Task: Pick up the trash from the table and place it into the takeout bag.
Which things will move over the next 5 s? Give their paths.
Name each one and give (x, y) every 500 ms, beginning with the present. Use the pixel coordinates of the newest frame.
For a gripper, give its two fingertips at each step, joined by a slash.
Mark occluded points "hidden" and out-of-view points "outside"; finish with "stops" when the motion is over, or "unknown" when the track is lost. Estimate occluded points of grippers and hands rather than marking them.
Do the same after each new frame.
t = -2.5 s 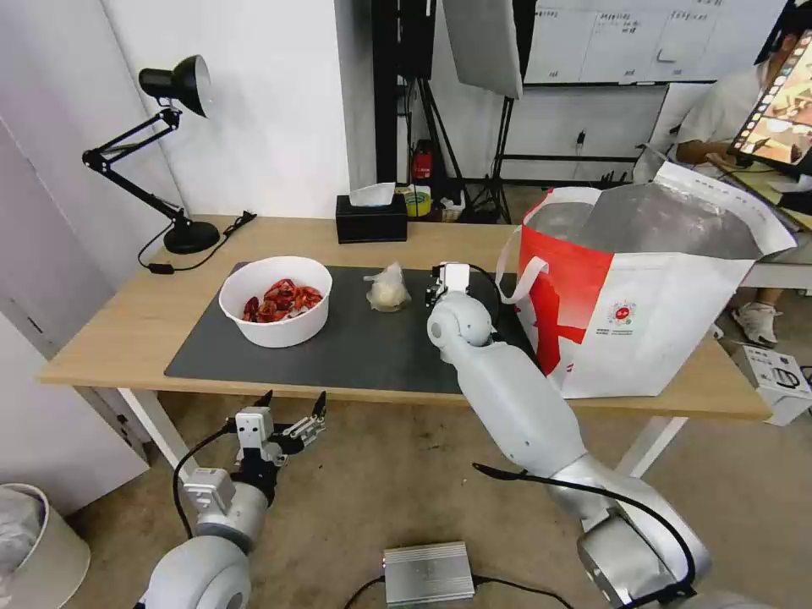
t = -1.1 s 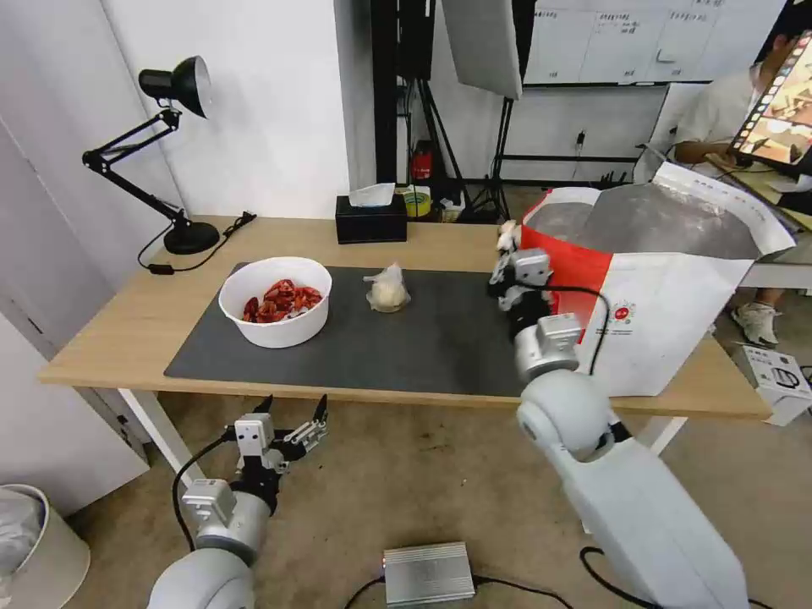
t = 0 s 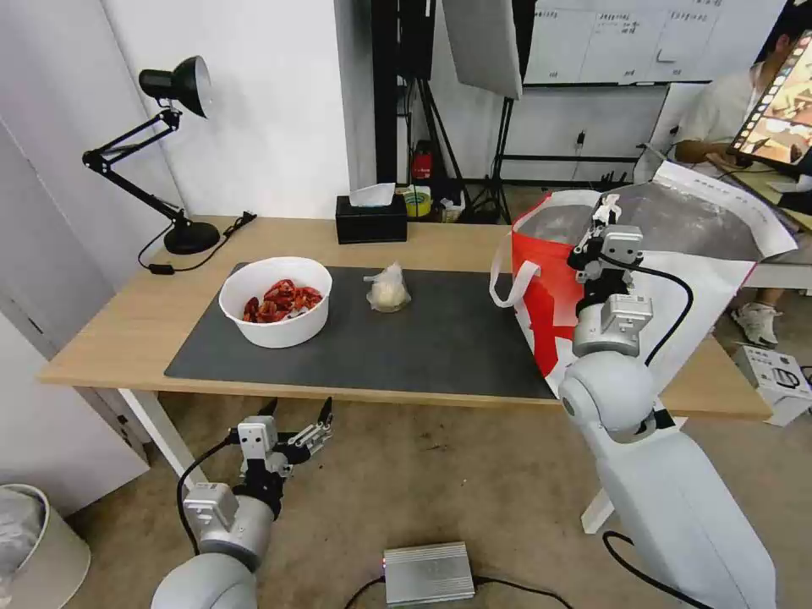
crumpled white tissue: (608, 212) (593, 227) hidden hidden hidden hidden hidden hidden hidden hidden hidden
robot's left gripper: (274, 402)/(331, 400) (274, 402)/(331, 400) (273, 400)/(330, 397) (270, 400)/(327, 397) (262, 397)/(320, 393) (258, 393)/(317, 388) (254, 391)/(315, 389) (260, 394)/(319, 394) (263, 396)/(322, 396) (270, 399)/(327, 399) (262, 402)/(319, 401)
robot's right gripper: (605, 203)/(602, 203) (622, 209)/(580, 206) (638, 217)/(566, 211) (625, 193)/(553, 185) (529, 238)/(469, 247) (505, 324)/(453, 341) (522, 374)/(468, 385) (527, 385)/(472, 394) (530, 385)/(475, 393) (493, 339)/(443, 352) (450, 298)/(404, 312)

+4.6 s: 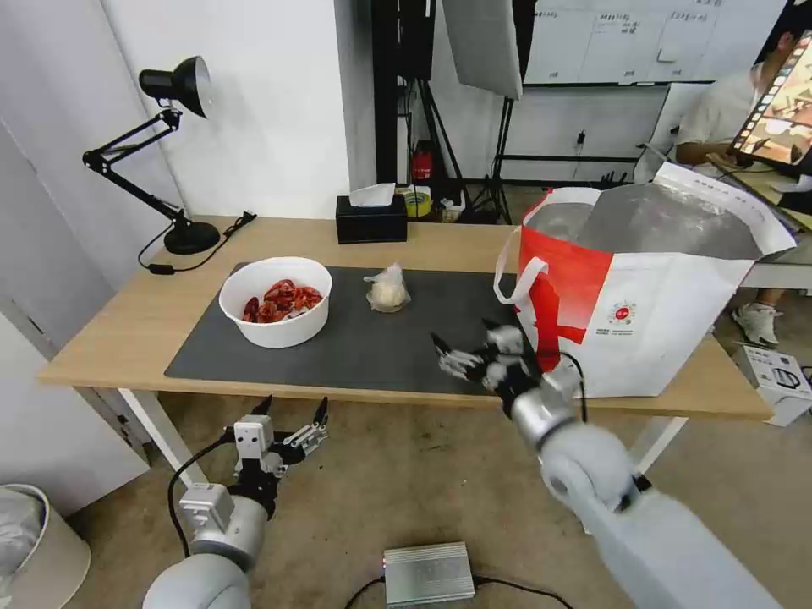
crumpled translucent plastic glove: (388, 291) (388, 291) (388, 291) (388, 290) (387, 290) (388, 289) (392, 288) (406, 286) (428, 298) (440, 330) (481, 288)
robot's right gripper: (476, 316)/(427, 330) (444, 289)/(399, 301) (429, 278)/(387, 286) (415, 275)/(374, 283) (407, 279)/(367, 287) (409, 284)/(370, 291) (399, 289)/(376, 293) (409, 289)/(405, 289) (429, 290)/(425, 291) (440, 331)/(436, 332) (468, 312)/(464, 313)

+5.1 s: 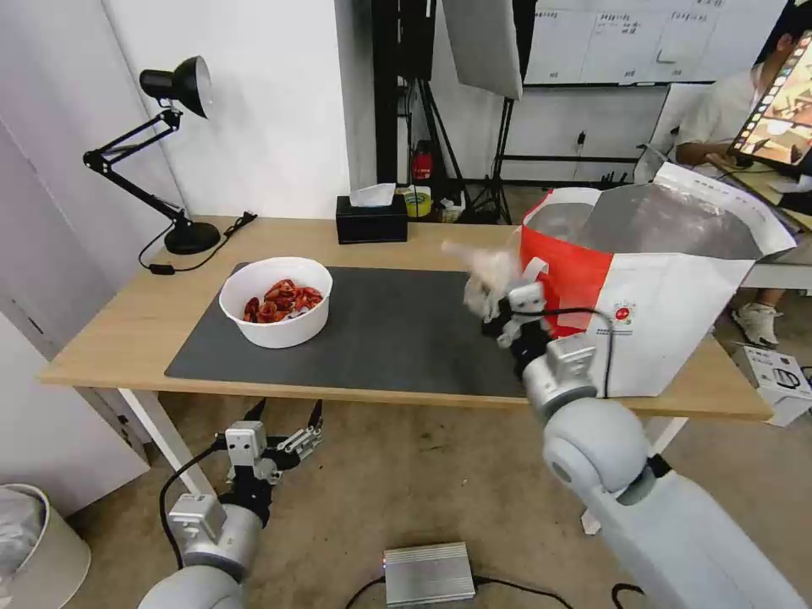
crumpled translucent plastic glove: (490, 279) (574, 195) (619, 192) (626, 205) hidden hidden hidden hidden hidden hidden hidden
robot's left gripper: (262, 402)/(321, 402) (265, 407)/(325, 406) (263, 410)/(323, 409) (262, 415)/(323, 413) (262, 420)/(322, 417) (261, 420)/(322, 417) (258, 418)/(319, 415) (256, 419)/(318, 416) (251, 416)/(313, 412) (252, 413)/(313, 409) (252, 403)/(312, 400)
robot's right gripper: (477, 292)/(473, 293) (577, 185)/(572, 186) (622, 185)/(616, 185) (627, 206)/(622, 205) (634, 217)/(604, 212) (651, 226)/(584, 215) (652, 225)/(582, 214) (633, 202)/(563, 194) (537, 238)/(475, 253) (509, 345)/(453, 362) (523, 391)/(466, 404)

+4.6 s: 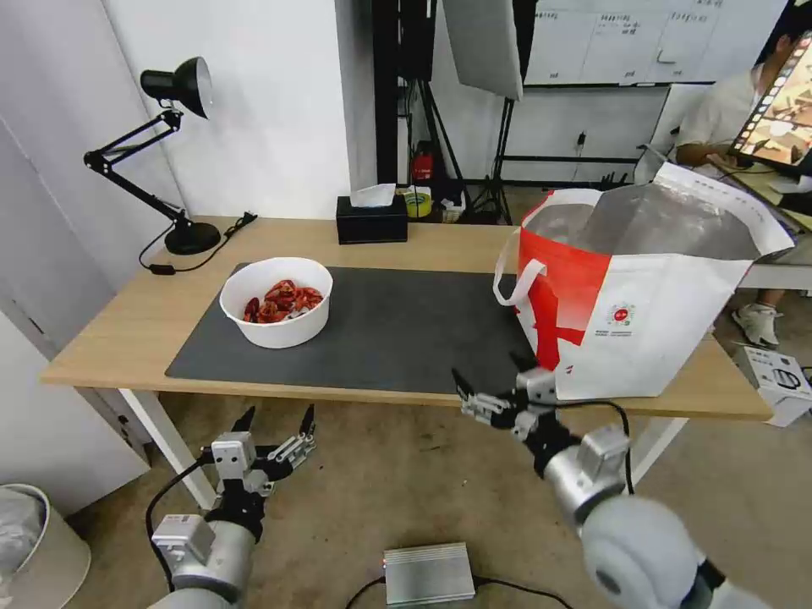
robot's left gripper: (252, 410)/(313, 406) (252, 402)/(312, 399) (253, 402)/(312, 398) (234, 386)/(294, 377) (202, 349)/(251, 321) (209, 328)/(254, 300) (203, 321)/(248, 295) (211, 315)/(256, 294) (205, 307)/(252, 292) (210, 309)/(256, 295) (212, 311)/(251, 302)
robot's right gripper: (511, 360)/(455, 376) (524, 393)/(466, 405) stops

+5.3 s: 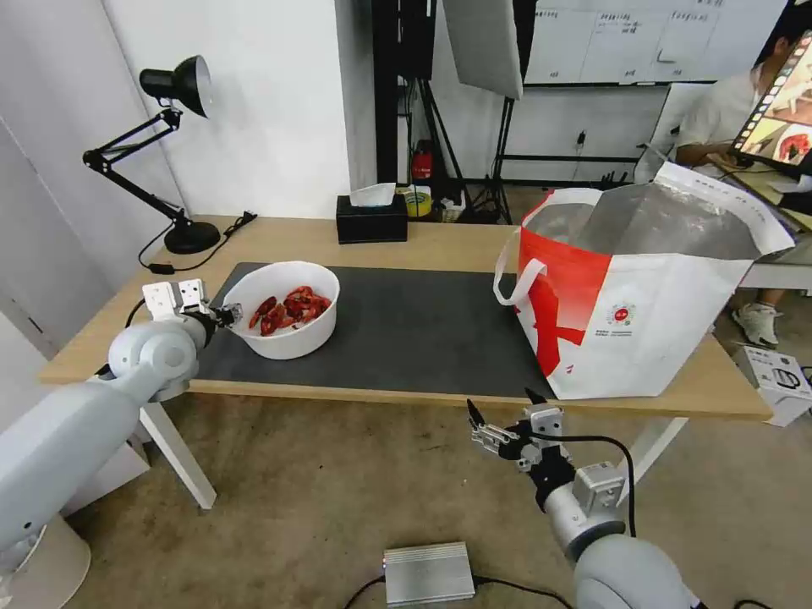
white bowl of crayfish shells: (283, 310) (279, 310) (283, 308) (304, 301) (345, 290) (385, 278) (426, 263) (450, 242) (455, 219) (474, 198) (504, 182)
robot's left gripper: (215, 308)/(239, 304) (229, 303)/(230, 303) (230, 291)/(230, 291) (244, 281)/(244, 281) (283, 273)/(283, 273) (328, 260)/(328, 260) (371, 240)/(371, 240) (391, 220)/(391, 220) (394, 197)/(395, 197) (402, 167)/(402, 167) (432, 159)/(432, 159)

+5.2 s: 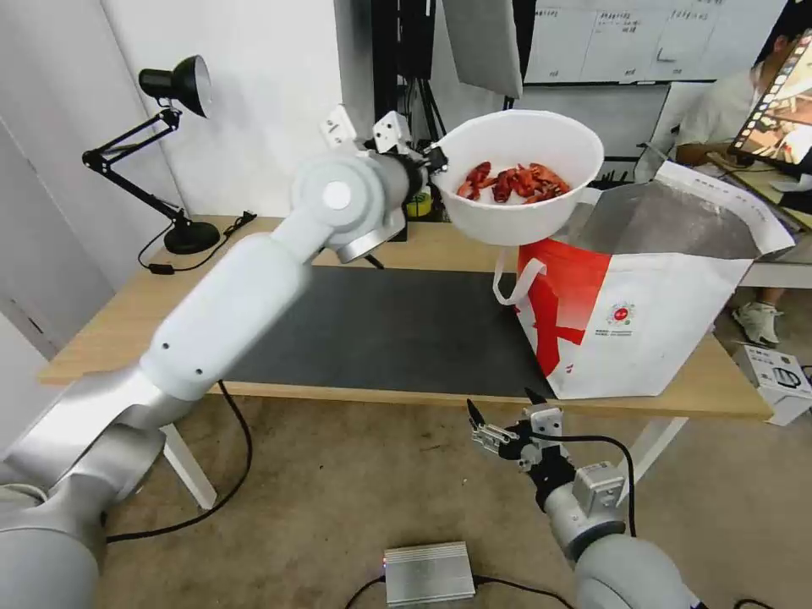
white bowl of crayfish shells: (516, 175) (561, 165) (606, 155) (611, 177) (616, 199) (601, 206) (574, 230) hidden hidden hidden hidden
robot's left gripper: (448, 159)/(448, 159) (487, 149)/(487, 149) (522, 153)/(523, 153) (542, 169)/(542, 168) (538, 190)/(539, 190) (522, 196)/(522, 196) (516, 200)/(532, 191) (497, 202)/(543, 176) (474, 214)/(528, 184) (415, 230)/(466, 206) (314, 256)/(366, 245)

